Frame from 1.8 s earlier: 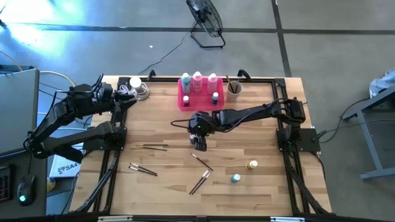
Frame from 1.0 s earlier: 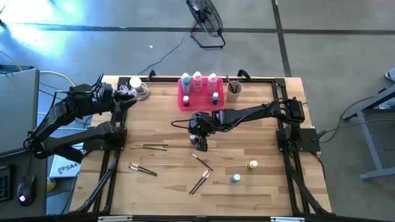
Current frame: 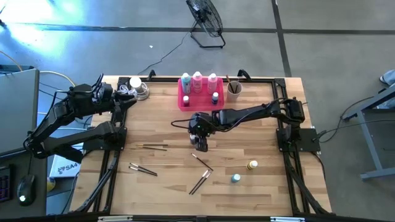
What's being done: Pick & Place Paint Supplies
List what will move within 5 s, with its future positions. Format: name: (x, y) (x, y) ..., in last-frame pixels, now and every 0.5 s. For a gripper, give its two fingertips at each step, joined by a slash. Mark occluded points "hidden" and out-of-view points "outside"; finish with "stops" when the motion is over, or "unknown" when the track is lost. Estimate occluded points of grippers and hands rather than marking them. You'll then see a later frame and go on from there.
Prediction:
small dark paint bottle with white cap: (193, 139) (192, 139) (191, 139) (191, 139) (191, 139) (191, 139) (191, 138) (192, 121) (198, 96) (201, 88) (201, 92)
robot's right gripper: (192, 141)/(193, 134) (192, 139)/(192, 134) (191, 139)/(191, 134) (191, 139)/(191, 134) (191, 139)/(191, 134) (191, 139)/(191, 134) (191, 138)/(191, 134) (192, 120)/(193, 116) (199, 95)/(201, 91) (201, 88)/(203, 84) (199, 94)/(201, 90)

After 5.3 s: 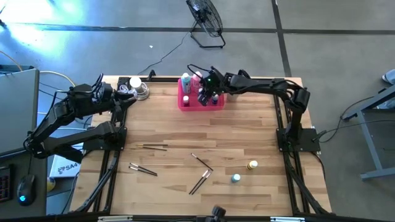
robot's right gripper: (200, 93)/(202, 90) (200, 93)/(202, 90) (201, 92)/(203, 90) (201, 92)/(204, 89) (201, 93)/(205, 88) (200, 91)/(203, 86) (198, 95)/(200, 88) (200, 98)/(201, 91) (200, 101)/(200, 95) stops

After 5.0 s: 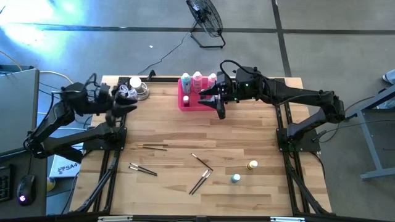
thin black paintbrush: (202, 162) (202, 162) (202, 162) (202, 162) (202, 162) (202, 162) (202, 162) (202, 162) (202, 161) (205, 159) (209, 155)
robot's left gripper: (138, 102)/(137, 107) (135, 97)/(135, 103) (115, 102)/(112, 109) (122, 108)/(120, 114) (131, 109)/(130, 115) (131, 106)/(131, 112) (130, 100)/(131, 106) stops
robot's right gripper: (199, 101)/(200, 94) (199, 98)/(200, 92) (199, 97)/(200, 91) (198, 101)/(199, 96) (196, 100)/(198, 96) (192, 130)/(192, 129) (200, 154)/(200, 154) (197, 164)/(197, 164) (199, 163)/(199, 163) (200, 160)/(200, 160) (202, 155)/(202, 155)

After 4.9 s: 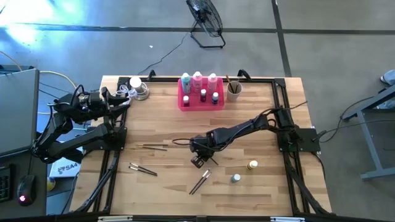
thin black paintbrush: (208, 155) (212, 153) (215, 150) (218, 148) (222, 146) (224, 143) (227, 142) (230, 141) (233, 140) (236, 138) (236, 138)
robot's right gripper: (202, 156)/(202, 156) (202, 152)/(202, 152) (203, 151)/(203, 151) (204, 143)/(204, 143) (207, 128)/(207, 128) (219, 128)/(219, 128) (224, 126)/(224, 126) (226, 124)/(226, 124) (224, 122)/(229, 120) (227, 127)/(231, 125) (232, 128)/(236, 126)

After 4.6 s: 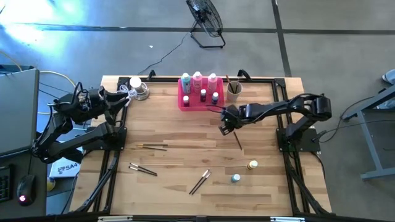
thin black paintbrush: (237, 138) (236, 139) (236, 139) (236, 138) (236, 139) (236, 138) (237, 137) (236, 135) (231, 131) (230, 111) (232, 95)
robot's right gripper: (227, 126)/(231, 124) (232, 128)/(236, 126) (229, 127)/(233, 125) (229, 127)/(233, 125) (228, 128)/(232, 126) (229, 126)/(230, 126) (229, 127)/(230, 127) (228, 123)/(228, 123) (223, 120)/(223, 120) (225, 106)/(225, 106) (235, 89)/(235, 89)

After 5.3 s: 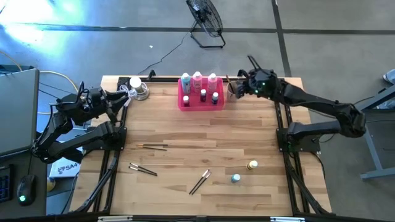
robot's left gripper: (127, 93)/(129, 98) (127, 93)/(129, 97) (127, 93)/(129, 97) (127, 93)/(129, 97) (127, 93)/(129, 97) (127, 93)/(129, 97) (127, 93)/(129, 97) (130, 100)/(131, 104) (132, 110)/(131, 114) (133, 113)/(133, 117) (135, 115)/(135, 118)
robot's right gripper: (236, 82)/(236, 82) (238, 75)/(238, 75) (239, 79)/(239, 79) (235, 84)/(235, 84) (228, 78)/(228, 78) (222, 75)/(222, 75) (218, 79)/(218, 79) (218, 77)/(218, 77) (216, 89)/(216, 89) stops

